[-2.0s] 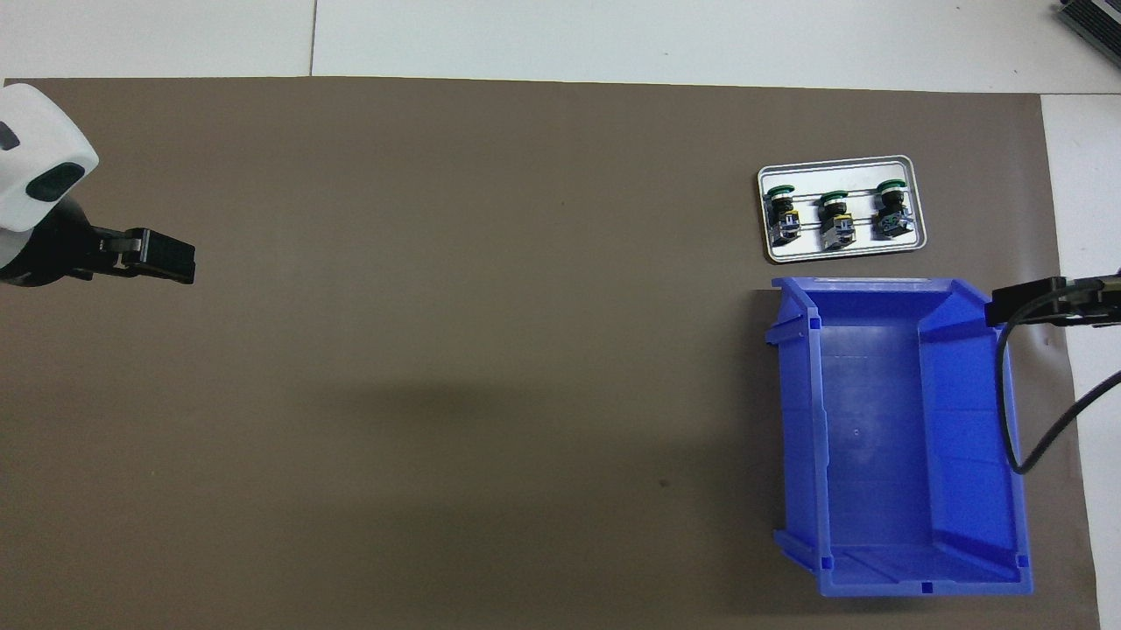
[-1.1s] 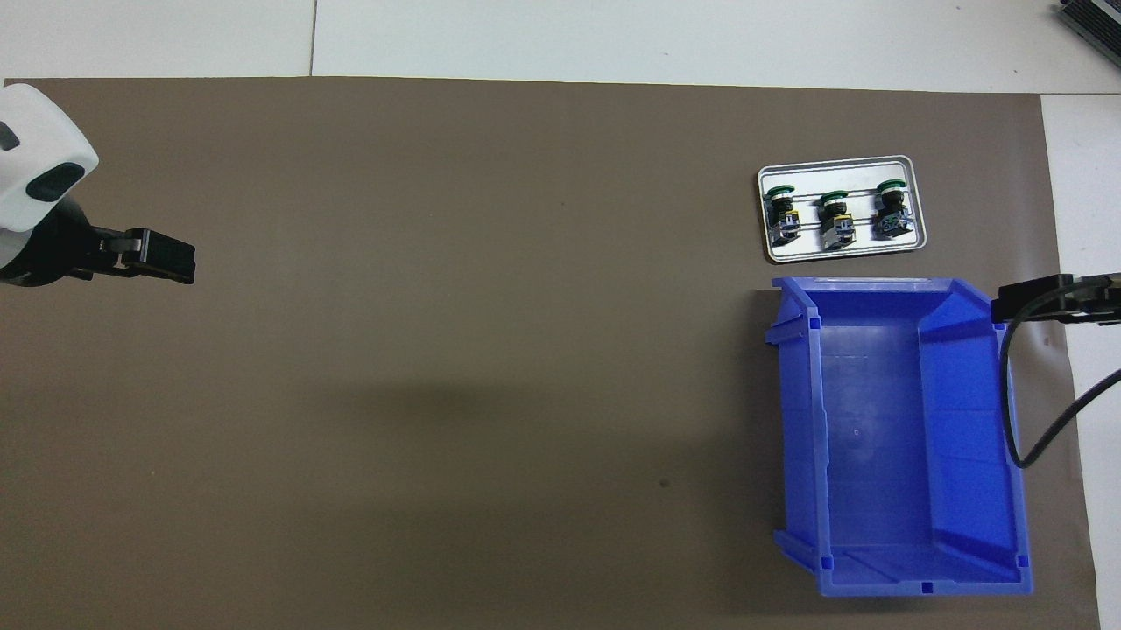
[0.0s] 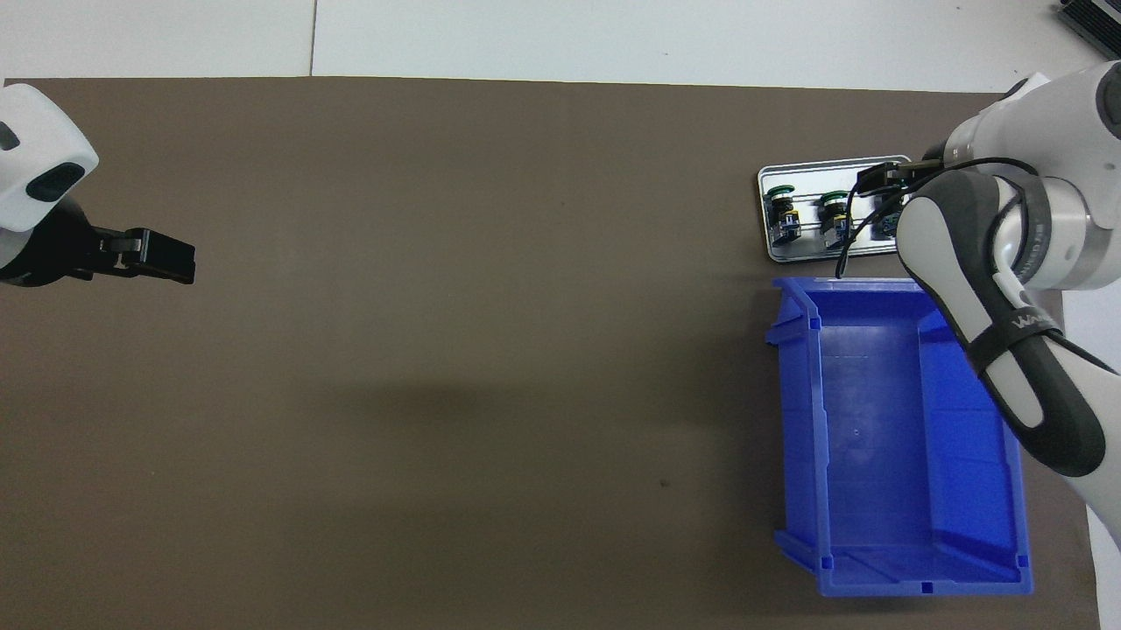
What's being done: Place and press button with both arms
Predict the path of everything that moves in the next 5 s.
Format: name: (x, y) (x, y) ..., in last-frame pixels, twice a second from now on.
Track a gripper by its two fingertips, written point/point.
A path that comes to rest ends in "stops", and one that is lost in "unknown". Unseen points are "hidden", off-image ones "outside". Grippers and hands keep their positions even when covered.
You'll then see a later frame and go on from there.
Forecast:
green push button: (835, 219) (835, 219) (855, 201) (875, 183) (873, 164) (697, 217) hidden (448, 341) (459, 338) hidden (461, 338)
robot's left gripper: (190, 274)/(95, 271) (190, 274)/(95, 271) (190, 274)/(95, 271) (190, 274)/(95, 271) (190, 274)/(95, 271) (190, 274)/(95, 271) (190, 274)/(95, 271) (190, 274)/(95, 271) (194, 277)/(100, 273) (205, 280)/(111, 273) (294, 292)/(224, 248)
robot's right gripper: (931, 187)/(864, 189) (886, 205)/(827, 209) (861, 224)/(822, 229) (862, 193)/(841, 193) (882, 161)/(862, 146) (707, 227)/(698, 203) (538, 312)/(535, 289) (441, 353)/(439, 331) (455, 347)/(452, 324) (486, 325)/(470, 260) (670, 271)/(633, 202)

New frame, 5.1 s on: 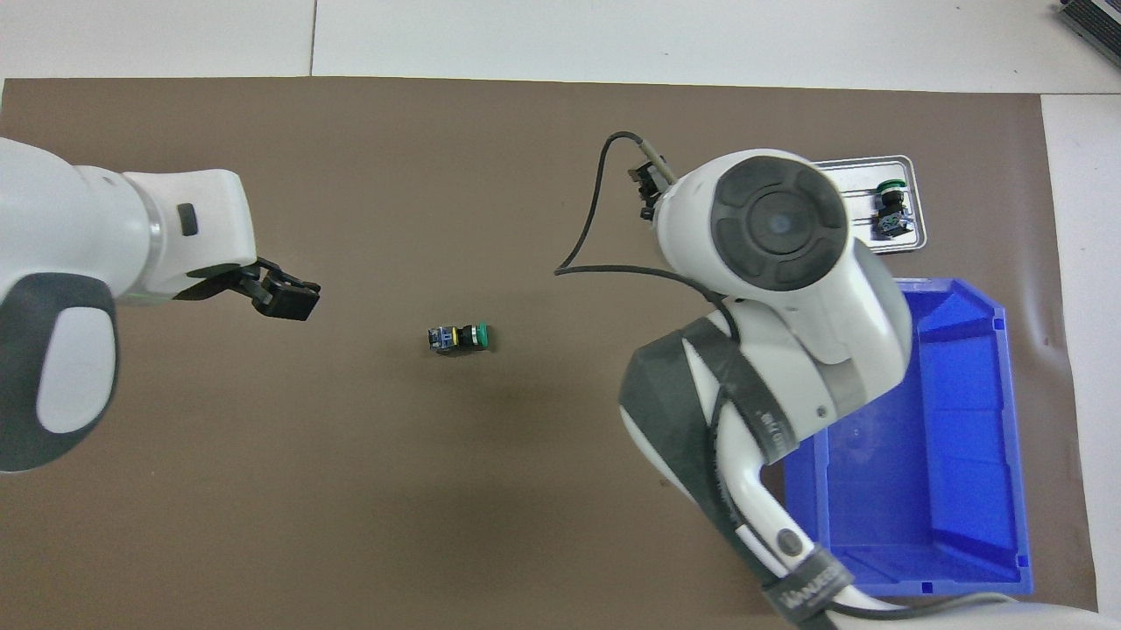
green push button: (461, 338) (461, 338) (461, 338) (461, 338) hidden hidden hidden hidden hidden (451, 303) (440, 287)
robot's left gripper: (313, 293)/(245, 247) (423, 344)/(384, 282) (446, 341)/(419, 283) (470, 353)/(449, 300) (482, 364)/(462, 312) (483, 368)/(463, 317) (486, 373)/(469, 326) (480, 353)/(473, 334) (476, 340)/(468, 320) (471, 308)/(460, 291) (453, 284)/(443, 267)
robot's right gripper: (693, 263)/(653, 195) (914, 226)/(845, 171) (1029, 231)/(942, 188) (1119, 288)/(1019, 262) (1085, 299)/(987, 291) (1079, 301)/(982, 296) (1037, 306)/(942, 303) (1045, 314)/(950, 310) stops

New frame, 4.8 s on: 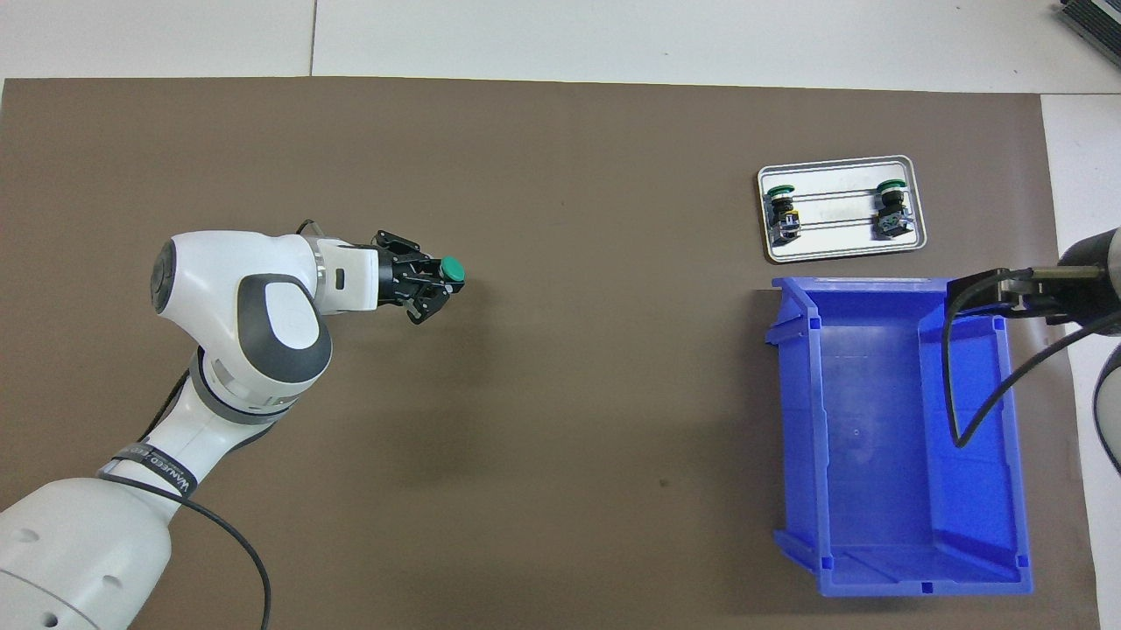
green push button: (443, 275) (433, 313) (424, 348) (423, 367) (433, 378) (441, 389) (445, 398) (444, 406) (438, 422) stops
robot's left gripper: (461, 285)/(450, 268) (428, 310)/(421, 291) (439, 361)/(434, 340) (438, 377)/(433, 356) (451, 392)/(447, 371) (455, 398)/(451, 376) (459, 408)/(456, 386) (459, 416)/(455, 386) (455, 431)/(447, 378) (457, 444)/(449, 390) (462, 452)/(455, 397)

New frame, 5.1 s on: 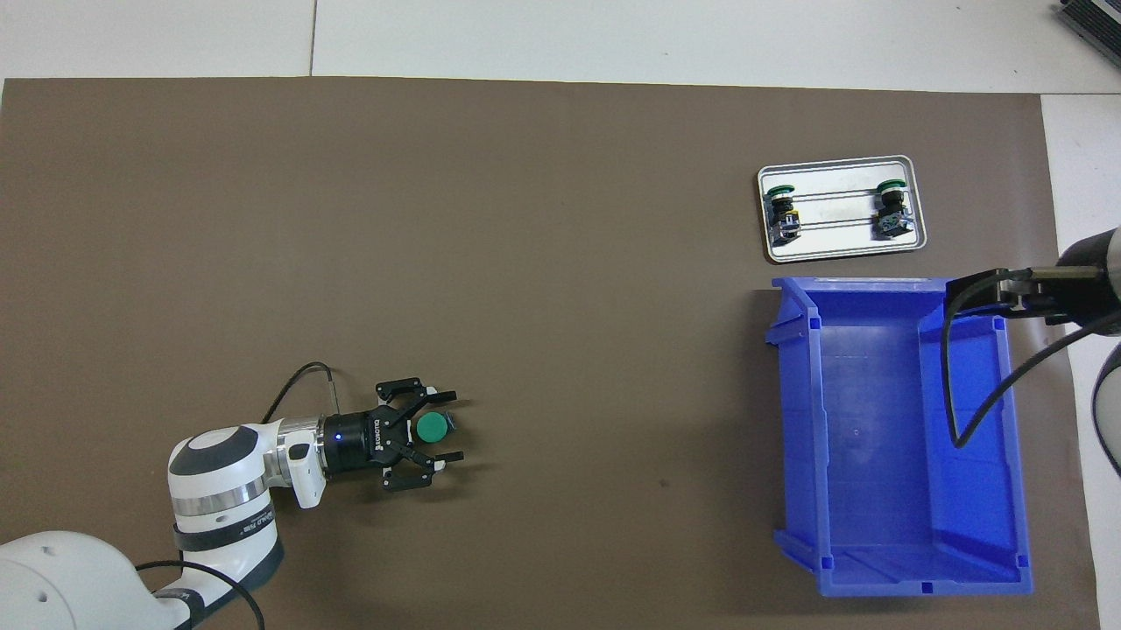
robot's left gripper: (463, 452)/(456, 397) (455, 448)/(450, 392) (430, 386)/(430, 333) (410, 314)/(403, 277) (456, 352)/(412, 326) (445, 424)/(444, 424) (431, 425)/(430, 424) (422, 414)/(422, 414) (426, 424)/(425, 424) stops

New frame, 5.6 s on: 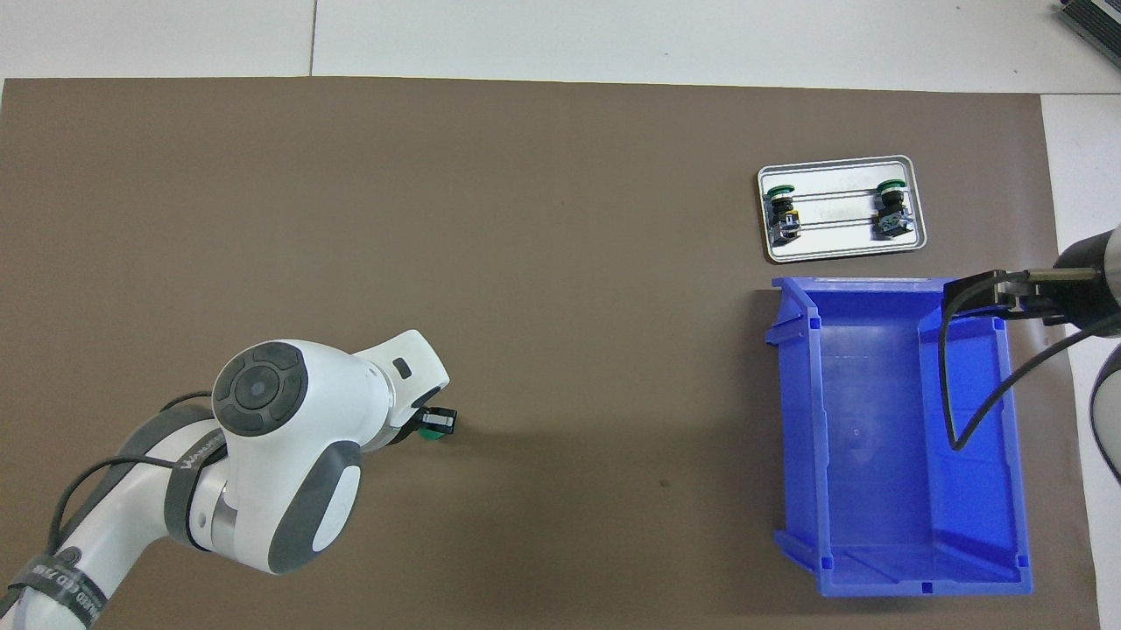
green push button: (436, 425) (436, 425) (436, 425) hidden hidden hidden hidden hidden hidden hidden (903, 322)
robot's left gripper: (429, 419)/(429, 419) (374, 346)/(374, 346) (244, 287)/(240, 287) (206, 265)/(130, 263) (204, 264)/(114, 255) (206, 261)/(116, 247) (205, 259)/(115, 245) (174, 260)/(83, 251) stops
robot's right gripper: (1043, 314)/(948, 310) (1025, 310)/(931, 307) (758, 314)/(674, 314) (505, 378)/(429, 382) (466, 409)/(399, 422) (463, 415)/(400, 430) (460, 414)/(416, 426) (464, 379)/(434, 385) (645, 269)/(612, 265) (876, 255)/(840, 255) (901, 324)/(870, 326)

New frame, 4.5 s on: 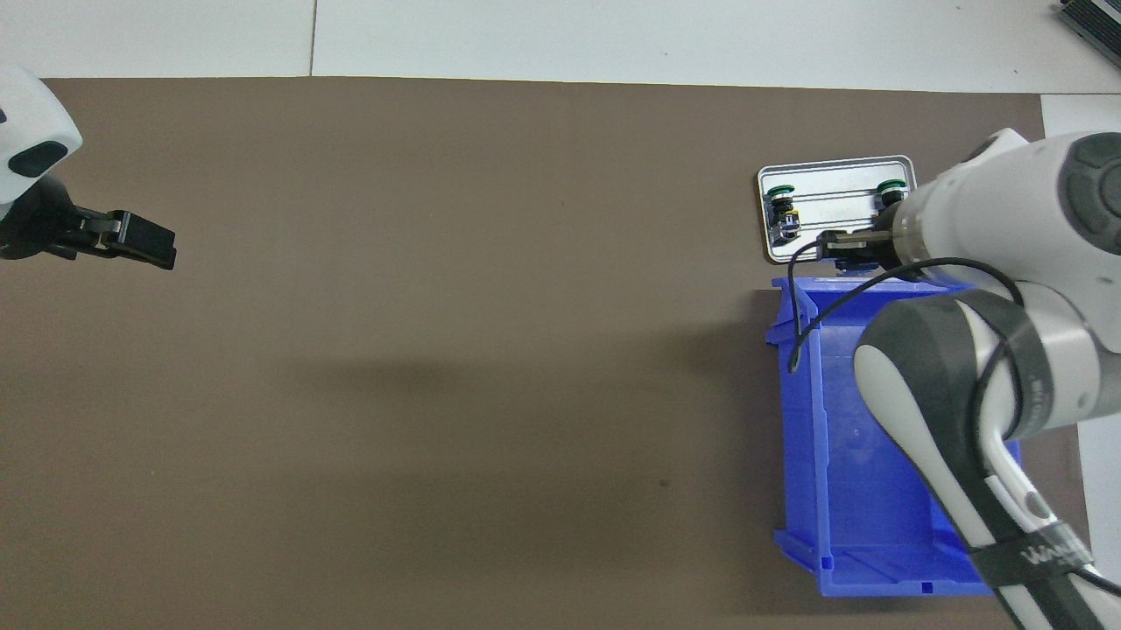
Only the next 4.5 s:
green push button: hidden (904, 320) (880, 360) (871, 373) stops
robot's right gripper: (870, 253)/(834, 252) (902, 321)/(871, 323) (878, 359)/(849, 361) (875, 368)/(845, 370) (919, 332)/(854, 336) (1016, 309)/(936, 307) (1119, 317)/(1023, 307) outside/(1032, 313) (1102, 293)/(1004, 287) (1061, 296)/(963, 301)

